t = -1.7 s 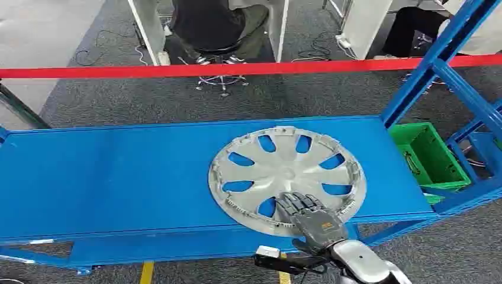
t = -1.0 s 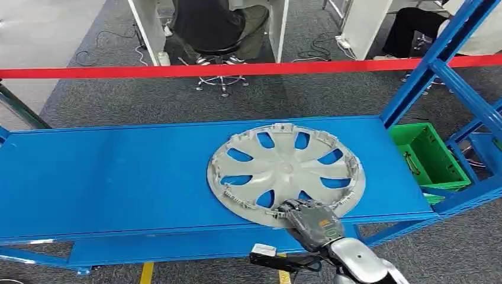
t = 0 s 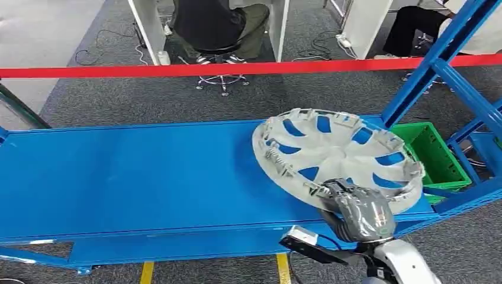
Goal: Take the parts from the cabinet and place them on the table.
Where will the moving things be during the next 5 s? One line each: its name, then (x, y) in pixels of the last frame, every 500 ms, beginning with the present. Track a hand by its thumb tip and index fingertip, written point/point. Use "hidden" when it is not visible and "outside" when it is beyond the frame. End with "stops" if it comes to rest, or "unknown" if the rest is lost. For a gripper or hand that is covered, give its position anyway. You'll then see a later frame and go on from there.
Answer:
gray plastic hubcap: (338, 161) (352, 156) (365, 151) (355, 150) (327, 153) (333, 151) (363, 140) (392, 135) (408, 134) (419, 132) (435, 132)
right robot hand: (322, 202)/(315, 189) (332, 202)/(329, 186) (342, 201)/(342, 183) (346, 204)/(353, 183) (346, 214)/(360, 187) (355, 225)/(371, 191) (383, 225)/(406, 192) (405, 221)/(435, 195) (414, 220)/(448, 197) (422, 221)/(458, 199) (428, 224)/(469, 202)

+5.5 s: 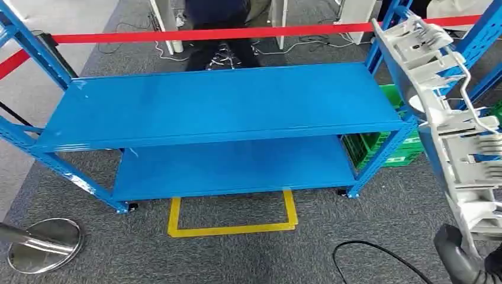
gray plastic hubcap: (460, 133) (470, 136) (476, 138) (480, 140) (485, 141) (487, 141) (489, 143) (497, 144) hidden hidden hidden
right robot hand: (445, 228)/(490, 206) (453, 231)/(498, 209) (457, 234)/(501, 212) (460, 236)/(501, 215) (465, 237)/(501, 216) (467, 237)/(501, 216) (471, 238)/(501, 218) (482, 240)/(501, 220) outside outside outside

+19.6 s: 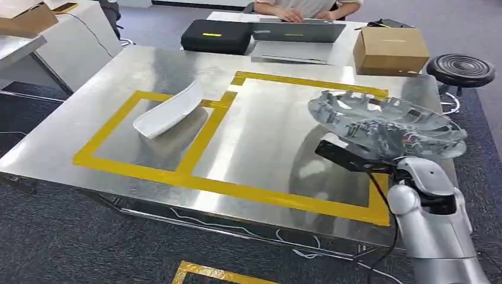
gray plastic hubcap: (387, 126) (319, 123) (314, 123) (309, 124) (307, 130) (306, 135) stops
right robot hand: (366, 143)/(357, 126) (300, 144)/(289, 129) (297, 144)/(286, 129) (294, 143)/(283, 128) (291, 143)/(279, 122) (288, 142)/(275, 117) (296, 138)/(284, 114) (333, 133)/(325, 109) outside outside outside

